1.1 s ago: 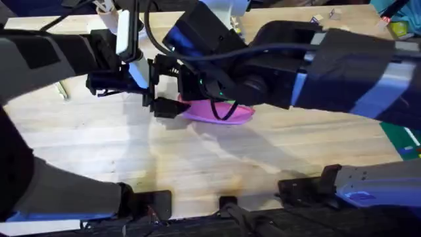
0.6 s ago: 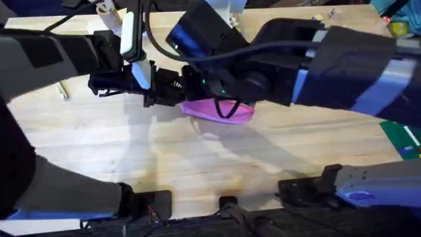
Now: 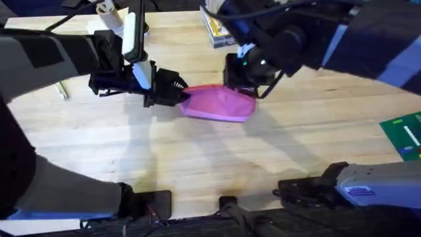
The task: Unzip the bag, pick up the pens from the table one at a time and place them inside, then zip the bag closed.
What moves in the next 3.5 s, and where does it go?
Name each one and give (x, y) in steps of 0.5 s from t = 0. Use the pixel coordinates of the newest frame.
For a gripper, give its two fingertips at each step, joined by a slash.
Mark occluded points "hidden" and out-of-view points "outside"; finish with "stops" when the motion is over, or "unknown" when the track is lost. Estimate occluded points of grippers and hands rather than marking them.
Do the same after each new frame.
robot's left gripper: (191, 92)/(191, 92) (192, 92)/(192, 92) (192, 92)/(192, 92) (192, 92)/(192, 92) (192, 91)/(192, 91) (192, 91)/(192, 91) (189, 77)/(191, 105) (177, 63)/(184, 95)
robot's right gripper: (234, 82)/(235, 82) (264, 79)/(264, 79) (266, 84)/(266, 84) (264, 96)/(264, 96) (259, 79)/(291, 82) (265, 70)/(300, 71) (266, 74)/(303, 70) (275, 74)/(313, 68)

